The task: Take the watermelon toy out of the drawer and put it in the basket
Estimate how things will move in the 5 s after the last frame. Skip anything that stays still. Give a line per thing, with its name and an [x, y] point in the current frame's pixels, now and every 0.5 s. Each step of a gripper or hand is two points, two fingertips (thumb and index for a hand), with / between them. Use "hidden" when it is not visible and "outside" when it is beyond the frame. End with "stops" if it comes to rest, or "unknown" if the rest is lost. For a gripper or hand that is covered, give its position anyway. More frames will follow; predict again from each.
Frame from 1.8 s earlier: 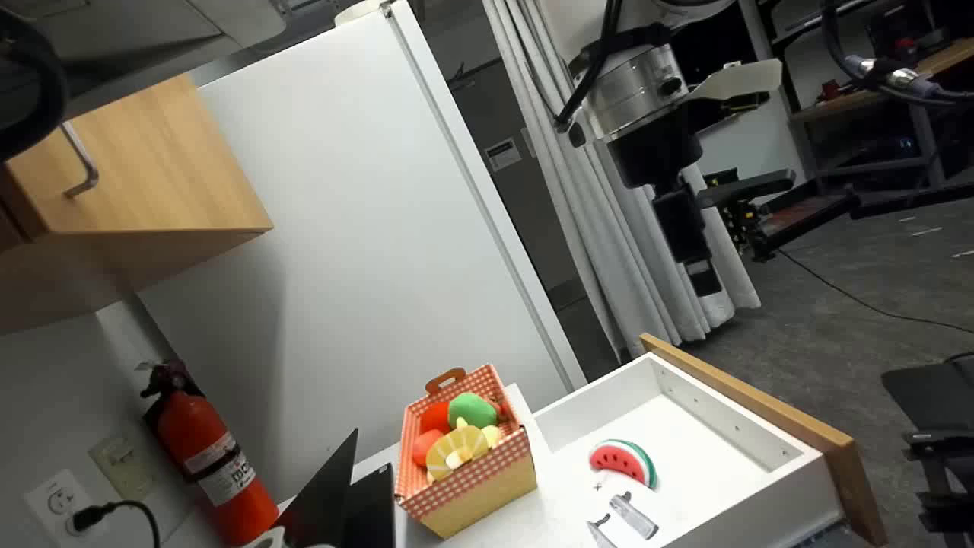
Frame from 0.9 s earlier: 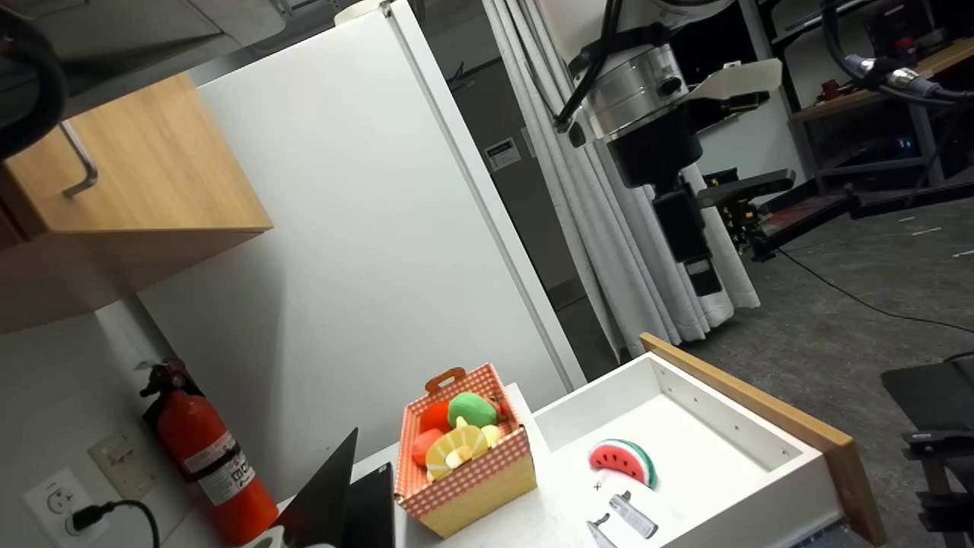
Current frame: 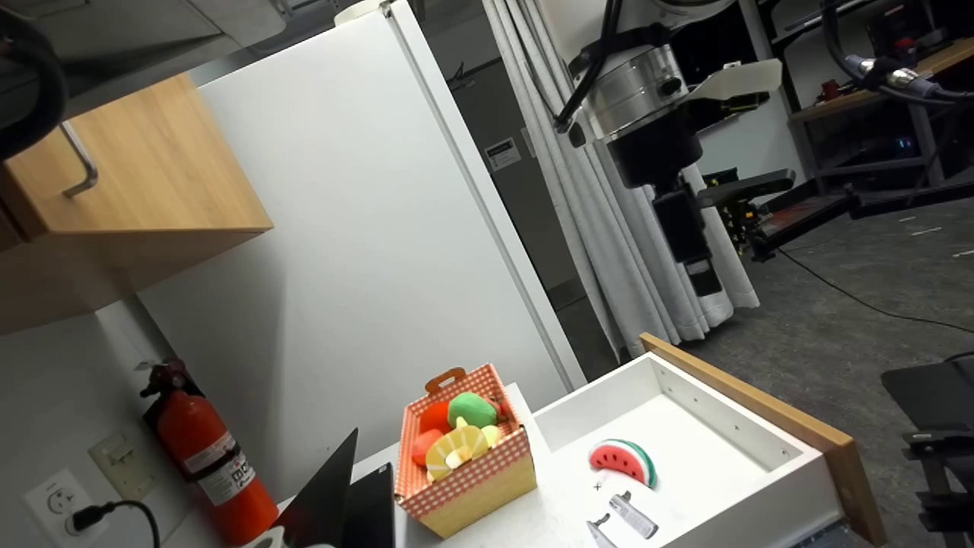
gripper: [701, 258]/[708, 289] [701, 258]/[708, 289] [701, 258]/[708, 289] [701, 258]/[708, 289] [701, 258]/[708, 289] [690, 266]/[693, 298] [669, 276]/[659, 310] [665, 281]/[649, 316] [650, 293]/[628, 328] [639, 314]/[615, 349] [637, 336]/[614, 372]

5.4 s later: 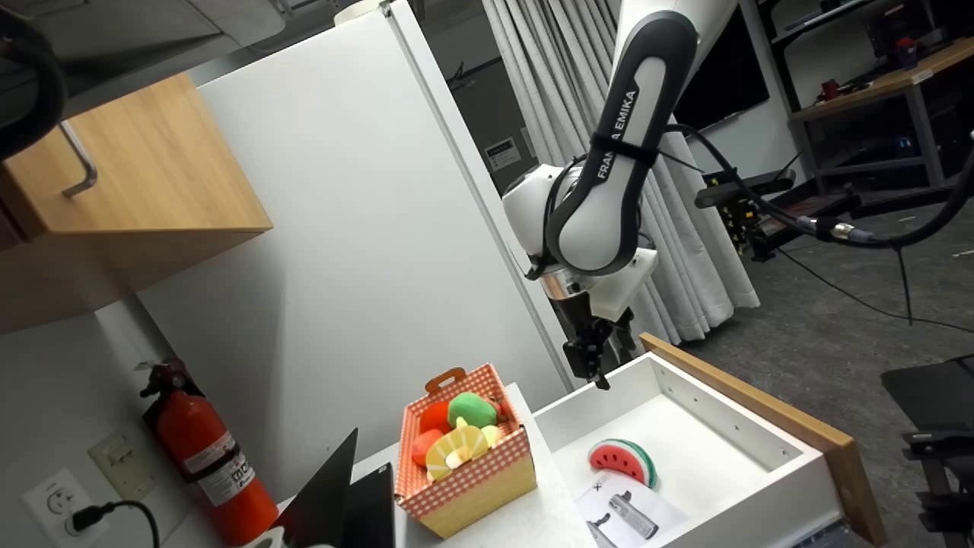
gripper: [629, 349]/[606, 386] [624, 354]/[601, 390] [623, 356]/[600, 392] [623, 356]/[599, 392] [624, 357]/[601, 394] [643, 390]/[623, 430] [632, 408]/[611, 448] [616, 414]/[595, 452] stops

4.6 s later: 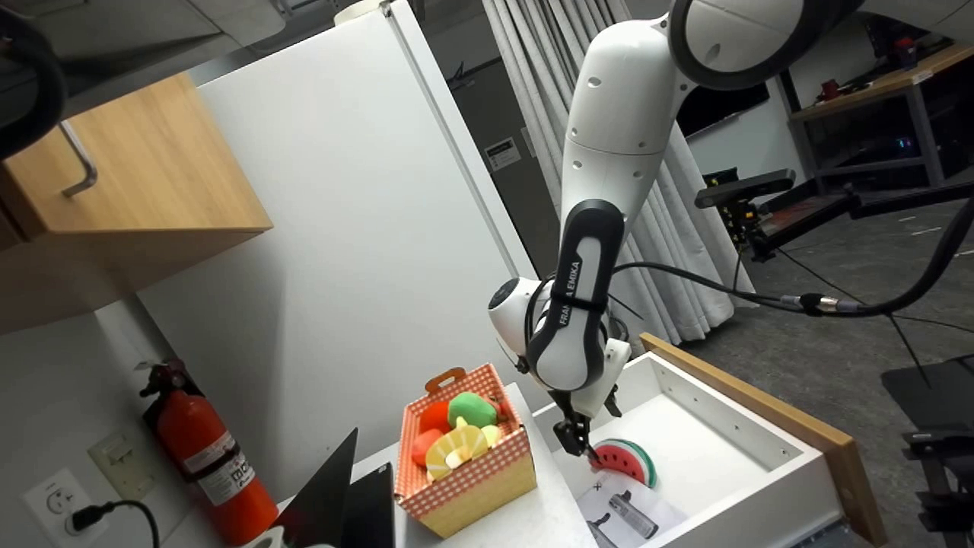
watermelon slice toy: [622, 463] [622, 463] [622, 463] [622, 463] [622, 463] [623, 463] [624, 462] [625, 461] [628, 443] [632, 419] [636, 396]
gripper: [617, 417]/[597, 456] [617, 415]/[597, 454] [615, 415]/[595, 454] [615, 415]/[595, 455] [616, 415]/[596, 455] [617, 415]/[597, 455] [616, 427]/[605, 450] [614, 442]/[614, 442] [616, 442]/[616, 442] [644, 396]/[644, 396] [627, 370]/[627, 370]

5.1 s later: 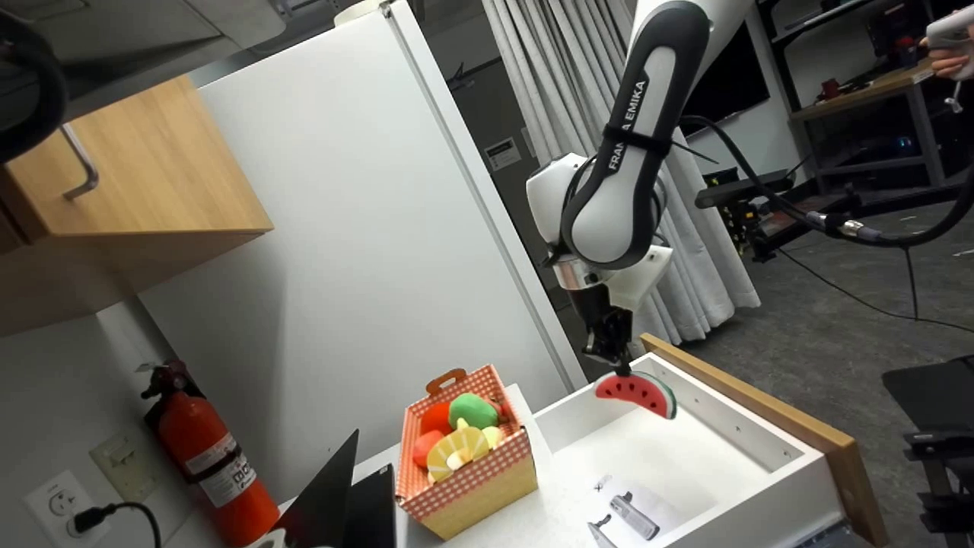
watermelon slice toy: [636, 393] [610, 402] [566, 387] [517, 367] [489, 388] [463, 390] [456, 384] [476, 403] [485, 411] stops
operator's hand: [947, 29]/[924, 43] [911, 19]/[887, 35] [880, 6]/[857, 15] [854, 40]/[834, 57] [837, 67]/[819, 85] [837, 63]/[820, 82] [845, 65]/[828, 84] [856, 54]/[837, 61] [875, 42]/[853, 43] [914, 32]/[891, 43] outside
gripper: [624, 372]/[624, 372] [602, 380]/[602, 381] [560, 360]/[560, 360] [515, 337]/[515, 337] [487, 357]/[486, 358] [460, 359]/[460, 359] [452, 356]/[452, 356] [459, 354]/[433, 363] [473, 346]/[423, 364] [487, 343]/[439, 361] [490, 342]/[443, 360]

